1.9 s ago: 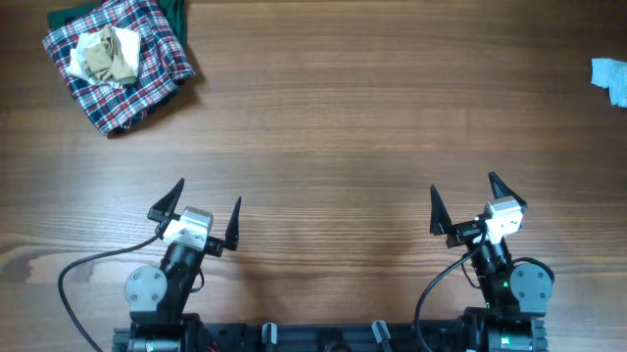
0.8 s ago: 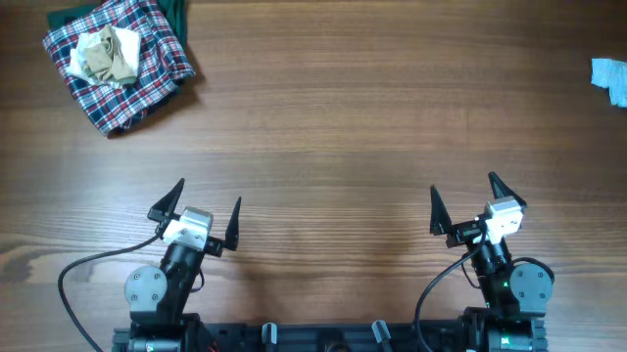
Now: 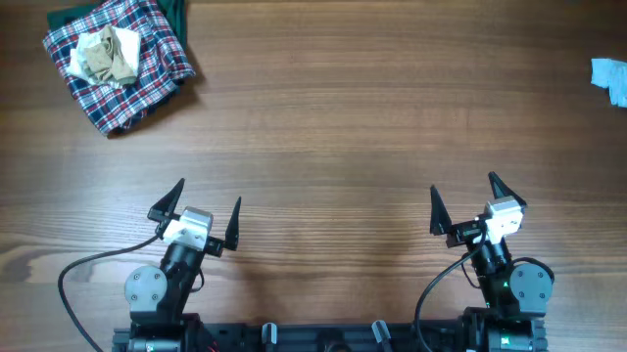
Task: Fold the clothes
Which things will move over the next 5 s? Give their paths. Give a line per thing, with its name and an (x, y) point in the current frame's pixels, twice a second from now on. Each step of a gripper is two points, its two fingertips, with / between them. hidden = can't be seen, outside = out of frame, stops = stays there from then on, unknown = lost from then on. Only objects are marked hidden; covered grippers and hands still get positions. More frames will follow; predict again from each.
robot's right gripper: (435, 187)/(488, 174) (435, 187)/(487, 173) (438, 192)/(492, 163) (475, 78)/(530, 73) (584, 39)/outside (615, 86)/outside (615, 91)/outside (625, 94)/outside (621, 90)/outside (618, 93)/outside outside

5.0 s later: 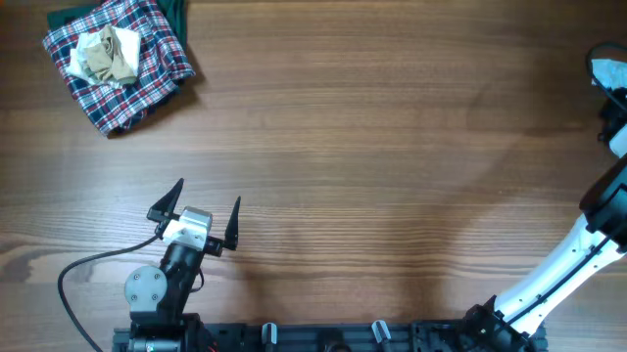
light blue striped baby pants: (612, 78) (605, 73) (546, 70) (410, 68) (305, 80) (297, 92) (273, 113) (272, 117) (272, 121) (273, 118) (275, 115)
robot's left gripper: (183, 180)/(236, 196) (183, 180)/(236, 196) (183, 180)/(236, 196) (183, 180)/(236, 196) (183, 180)/(236, 196) (183, 180)/(236, 196) (183, 180)/(236, 196) (183, 180)/(236, 196) (200, 174)/(252, 203) (217, 147)/(260, 176) (265, 149)/(306, 166)
robot's right gripper: outside outside (618, 12)/(618, 12) outside (326, 28)/(326, 28) (304, 54)/(304, 54) (266, 81)/(266, 81) (274, 87)/(275, 87) (277, 89)/(277, 89) (282, 81)/(282, 81) (283, 80)/(283, 80)

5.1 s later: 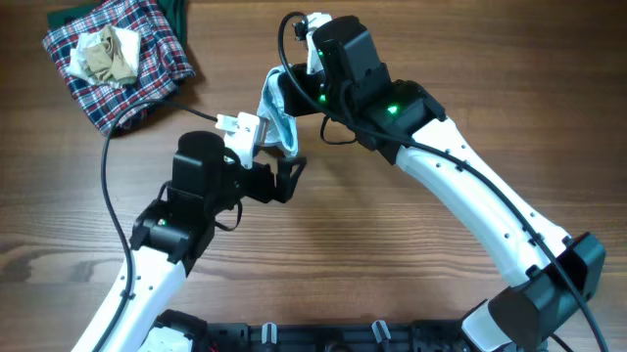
light blue striped baby pants: (275, 114) (273, 112) (274, 112) (276, 112) (279, 109) (296, 111) (318, 118) (337, 126) (356, 134) (365, 146) (372, 160)
robot's left gripper: (260, 145)/(302, 159) (238, 132)/(284, 133) (255, 132)/(298, 136) (270, 135)/(285, 136) (278, 132)/(278, 133) (267, 125)/(267, 125) (279, 147)/(280, 147) (299, 168)/(299, 169) (309, 145)/(309, 145) (313, 132)/(313, 132) (310, 167)/(310, 167)
robot's right gripper: (283, 80)/(283, 80) (283, 81)/(284, 81) (283, 81)/(284, 81) (283, 81)/(284, 81) (284, 80)/(284, 80) (321, 71)/(321, 71) (351, 85)/(351, 85) (381, 105)/(382, 105) (397, 97)/(397, 97) (413, 92)/(414, 92) (428, 121)/(429, 121)

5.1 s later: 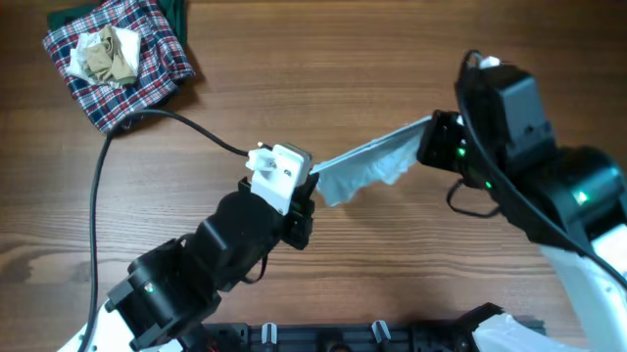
light blue striped baby pants: (373, 162) (376, 148) (378, 133) (376, 128) (375, 127) (387, 132) (400, 138) (409, 142) stops
robot's left gripper: (313, 172)/(313, 172) (313, 141)/(313, 141) (269, 108)/(284, 108) (271, 124)/(295, 125) (278, 136)/(300, 138) (276, 138)/(304, 141) (275, 138)/(305, 141) (279, 146)/(311, 149) (332, 181)/(357, 188) (336, 181)/(356, 183) (339, 199)/(339, 199)
robot's right gripper: (435, 128)/(436, 128) (405, 104)/(405, 105) (395, 71)/(396, 71) (411, 72)/(433, 81) (408, 140)/(408, 140) (402, 161)/(402, 161) (438, 183)/(438, 183) (465, 181)/(468, 182) (427, 139)/(453, 155) (428, 138)/(450, 151) (427, 136)/(445, 147)

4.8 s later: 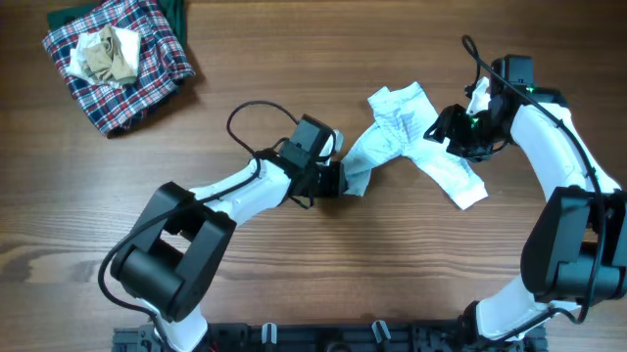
light blue striped baby pants: (409, 142) (409, 142) (409, 142) (411, 142) (414, 141) (418, 141) (438, 132) (449, 141) (462, 158) (467, 159) (467, 158)
robot's left gripper: (341, 186)/(346, 186) (338, 208)/(338, 208) (335, 179)/(363, 179) (329, 175)/(362, 176) (328, 175)/(362, 176) (328, 175)/(362, 176) (328, 175)/(362, 176) (327, 175)/(363, 176) (326, 175)/(364, 177) (339, 189)/(377, 195) (409, 208)/(433, 212)
robot's right gripper: (427, 136)/(447, 148) (423, 117)/(441, 128) (420, 80)/(438, 87) (410, 81)/(430, 84) (411, 88)/(425, 89) (425, 89)/(425, 89) (496, 96)/(496, 96) (515, 124)/(515, 124) (534, 169)/(534, 169) (531, 156)/(563, 187) (531, 131)/(567, 162)

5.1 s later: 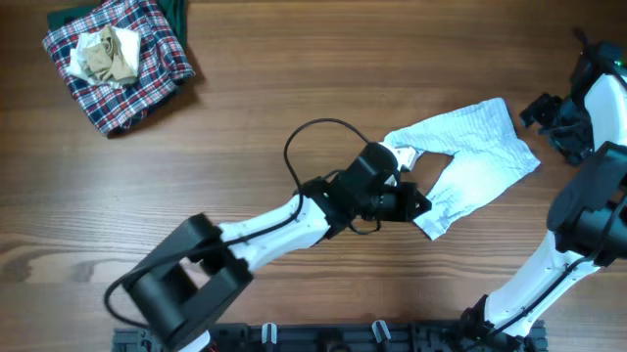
light blue striped baby pants: (467, 158) (467, 158) (467, 158) (467, 158) (457, 158) (422, 157) (367, 153) (345, 152) (345, 152) (349, 150) (357, 148)
robot's left gripper: (427, 205)/(430, 205) (460, 207)/(460, 207) (438, 204)/(438, 204) (427, 215)/(427, 215) (407, 207)/(407, 207) (331, 168)/(331, 168) (269, 159)/(271, 156) (260, 143)/(273, 138) (257, 145)/(277, 139) stops
robot's right gripper: (529, 128)/(564, 159) (527, 123)/(563, 154) (527, 122)/(562, 153) (524, 116)/(558, 148) (524, 114)/(558, 146) (523, 116)/(557, 148) (483, 101)/(515, 130) (397, 108)/(411, 115) (396, 146)/(397, 146) (398, 145)/(399, 145) (404, 139)/(404, 139)

